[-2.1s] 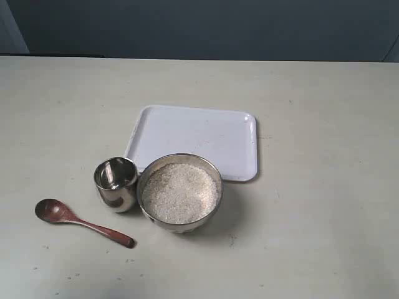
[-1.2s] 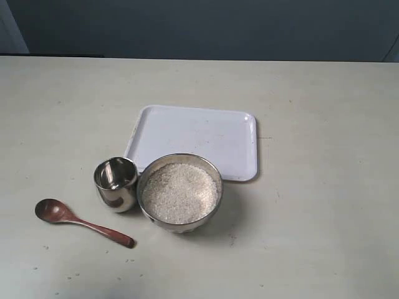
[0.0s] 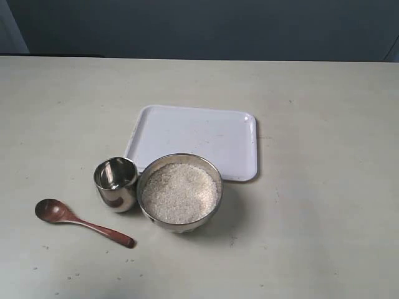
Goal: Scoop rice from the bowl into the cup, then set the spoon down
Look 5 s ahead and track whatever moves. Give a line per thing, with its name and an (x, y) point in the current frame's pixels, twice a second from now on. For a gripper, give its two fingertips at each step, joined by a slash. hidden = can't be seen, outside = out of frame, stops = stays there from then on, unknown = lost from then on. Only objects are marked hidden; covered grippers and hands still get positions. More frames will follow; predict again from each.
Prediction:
reddish wooden spoon: (82, 223) (82, 223) (82, 223) (82, 223) hidden hidden hidden (84, 219) (66, 238) (50, 209) (119, 146)
robot's right gripper: outside outside (217, 89)/(217, 88) (126, 220)/(126, 220) (83, 264)/(91, 231) (99, 273)/(104, 241) (110, 264)/(113, 234) (112, 256)/(119, 228) (109, 254)/(112, 241) (83, 230)/(87, 215) (175, 162)/(177, 148)

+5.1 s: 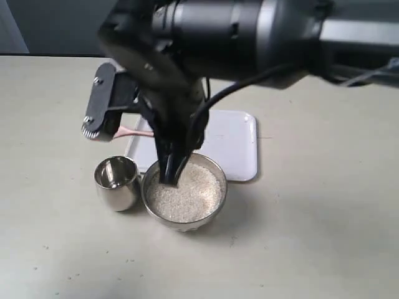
reddish wooden spoon: (137, 132) (182, 119) (214, 116) (224, 126) (221, 140) (210, 162) hidden hidden hidden hidden (208, 201)
robot's right gripper: (186, 147)/(189, 134) (221, 102)/(226, 87) (270, 128)/(273, 114) (275, 155)/(279, 141) (275, 156)/(278, 142) (253, 186)/(255, 172) (270, 197)/(271, 183) (261, 204)/(262, 190) (260, 215)/(260, 201) (261, 223)/(262, 209) (261, 228)/(264, 213)

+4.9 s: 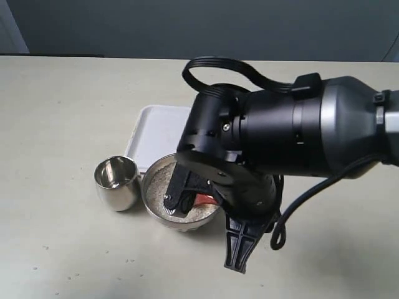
reddish wooden spoon: (209, 200) (206, 207) (209, 202) (190, 190) (170, 178) (158, 170) (154, 166) (151, 163) (147, 159) (148, 156) (148, 154)
robot's right gripper: (261, 228)/(264, 213) (250, 238)/(254, 223) (251, 233)/(256, 219) (241, 224)/(248, 211) (208, 199)/(215, 187) (192, 206)/(199, 194) (195, 196)/(200, 184) (194, 188)/(197, 175) (196, 170)/(198, 157) (197, 165)/(198, 152) (197, 161)/(198, 148)

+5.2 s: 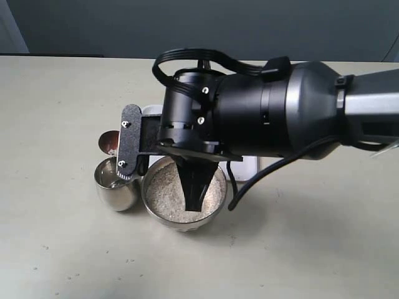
reddish wooden spoon: (148, 153) (148, 151) (147, 150) (147, 148) (147, 148) (147, 146) (148, 143) (193, 111) (214, 115) (216, 127) (216, 126)
robot's right gripper: (197, 161)/(198, 147) (197, 157)/(198, 144) (197, 155)/(198, 142) (197, 155)/(197, 142) (196, 153)/(197, 140) (197, 151)/(197, 138) (198, 147)/(198, 134) (220, 132)/(224, 120) (251, 132)/(255, 122) (250, 148)/(253, 138) (250, 145)/(253, 135)

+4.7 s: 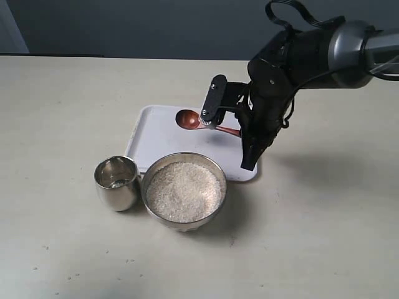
reddish wooden spoon: (216, 128) (218, 132) (221, 145) stops
robot's right gripper: (252, 147)/(254, 137) (250, 145)/(253, 135) (247, 150)/(253, 135) (272, 112)/(272, 112) (318, 59)/(318, 59) (348, 48)/(348, 48) outside outside outside outside outside

